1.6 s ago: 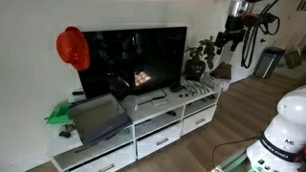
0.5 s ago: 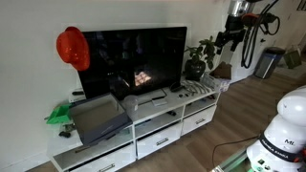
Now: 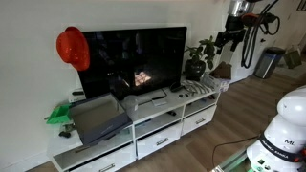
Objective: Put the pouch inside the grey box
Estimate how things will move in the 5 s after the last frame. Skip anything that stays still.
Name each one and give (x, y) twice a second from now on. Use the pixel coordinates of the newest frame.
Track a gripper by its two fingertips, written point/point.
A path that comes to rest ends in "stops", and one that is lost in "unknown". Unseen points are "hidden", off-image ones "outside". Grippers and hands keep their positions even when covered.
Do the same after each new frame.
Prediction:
gripper: (232, 50)/(219, 54) (223, 55)/(209, 56) (206, 63)/(194, 60) (197, 72)/(187, 67) (196, 76)/(187, 71) (196, 76)/(187, 71) (195, 82)/(186, 77) (192, 86)/(184, 82) (190, 88)/(182, 83) (187, 89)/(180, 85) (185, 90)/(179, 85)

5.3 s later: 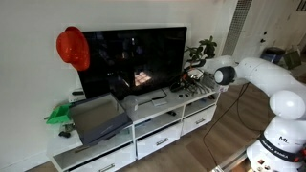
black pouch: (176, 87) (175, 87) (175, 87) (175, 85) (175, 79) (178, 78) (179, 80) (174, 86) (170, 91) (167, 93) (165, 95)
gripper: (182, 90)/(178, 86) (180, 89)/(179, 88) (179, 90)/(179, 90) (179, 88)/(179, 88) (180, 82)/(180, 81) (186, 80)/(186, 80) (187, 81)/(186, 81) (182, 84)/(182, 84) (177, 92)/(176, 92) stops

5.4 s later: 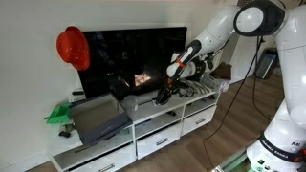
black pouch: (163, 97) (148, 97) (133, 98) (119, 99) (114, 100) (107, 104) (107, 109) (110, 112) (113, 114) stops
gripper: (170, 97)/(170, 97) (148, 94)/(148, 94) (130, 93)/(130, 93) (128, 97)/(127, 97) (126, 97)/(126, 97) (117, 102)/(117, 102) (116, 107)/(115, 107) (117, 109)/(117, 109) (119, 111)/(117, 111) (118, 107)/(110, 106) (118, 104)/(105, 104)

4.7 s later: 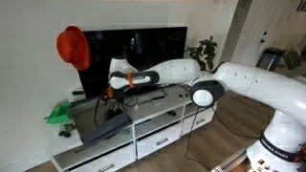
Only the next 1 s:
gripper: (118, 106)/(107, 105) (120, 103)/(105, 104) (124, 97)/(110, 102)

